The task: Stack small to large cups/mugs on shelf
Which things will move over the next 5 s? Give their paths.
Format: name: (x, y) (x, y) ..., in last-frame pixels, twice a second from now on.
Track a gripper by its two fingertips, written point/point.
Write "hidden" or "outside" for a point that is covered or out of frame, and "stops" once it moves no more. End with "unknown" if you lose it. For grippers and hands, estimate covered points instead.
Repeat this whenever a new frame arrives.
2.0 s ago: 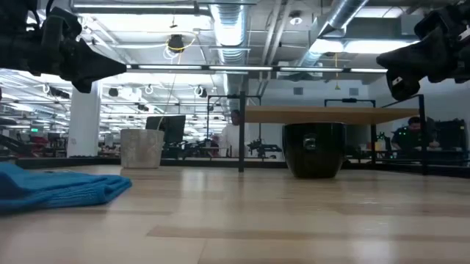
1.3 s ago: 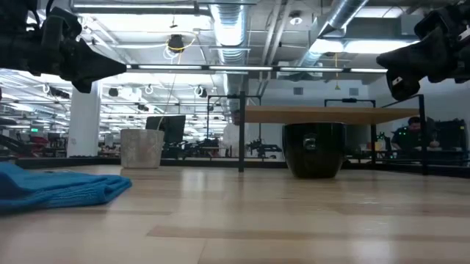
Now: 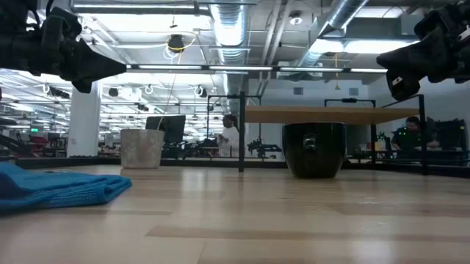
robot's left gripper: (125, 71)/(125, 71) (125, 71)/(125, 71) (126, 71)/(126, 71) (126, 68)/(126, 68) (127, 57)/(127, 57) (126, 53)/(126, 53) (127, 48)/(127, 48) (121, 70)/(121, 70) (122, 67)/(122, 67) (126, 64)/(126, 64) (125, 63)/(125, 63)
robot's right gripper: (381, 57)/(376, 62) (380, 58)/(376, 62) (374, 44)/(370, 47) (372, 12)/(371, 16) (354, 10)/(352, 14) (342, 17)/(341, 21) (337, 20)/(337, 24) (335, 10)/(335, 16) (335, 10)/(335, 15) (337, 3)/(335, 15) outside/(335, 22)

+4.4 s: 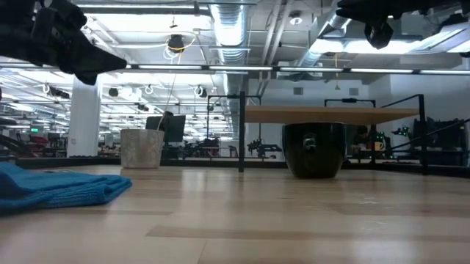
robot's left gripper: (126, 65)/(126, 65) (125, 63)/(125, 63) (125, 68)/(125, 68) (125, 75)/(125, 75) (124, 75)/(124, 75) (124, 77)/(124, 77) (123, 81)/(123, 81) stops
robot's right gripper: (337, 5)/(336, 14) outside/(335, 21) outside/(334, 24) outside/(334, 7) outside/(327, 5) outside/(339, 20) outside/(394, 34) outside outside outside outside

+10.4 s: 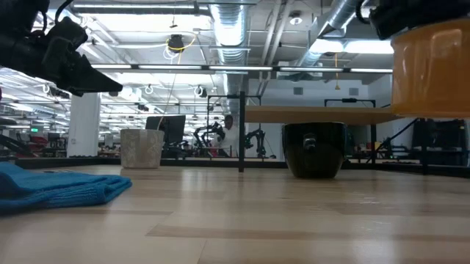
orange mug: (441, 70) (395, 43) (370, 53) (364, 62) (360, 69) (360, 76) (362, 84) stops
robot's right gripper: (447, 64)/(447, 66) (397, 38)/(397, 39) (377, 42)/(377, 43) (364, 49)/(364, 50) (364, 59)/(364, 59) (364, 65)/(364, 66) (363, 74)/(362, 75) (369, 80)/(369, 80) stops

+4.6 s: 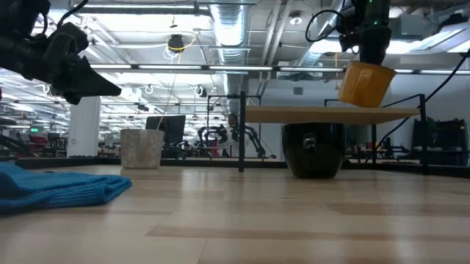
orange mug: (366, 85) (366, 85) (365, 86) (364, 88) (363, 88) (362, 88) (360, 88) stops
robot's right gripper: (373, 81)/(372, 82) (371, 81)/(371, 82) (371, 81)/(371, 82) (372, 81)/(371, 82) (371, 81)/(371, 83) (369, 82)/(369, 83) (366, 82)/(366, 83) (359, 82)/(359, 83) (354, 82)/(354, 82) (335, 77)/(335, 77) (326, 73)/(326, 73)

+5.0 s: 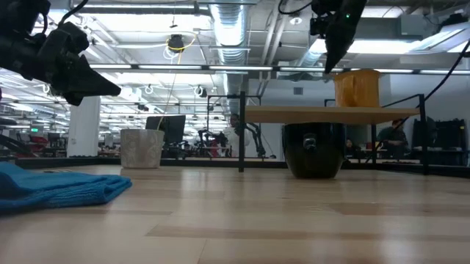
robot's right gripper: (326, 73)/(326, 73) (339, 72)/(339, 74) (338, 69)/(338, 72) (348, 71)/(348, 73) (356, 73)/(355, 74) (356, 73)/(356, 74) (349, 70)/(348, 72) (341, 78)/(341, 80) (353, 81)/(352, 82) (361, 81)/(360, 82) (361, 81)/(360, 82)

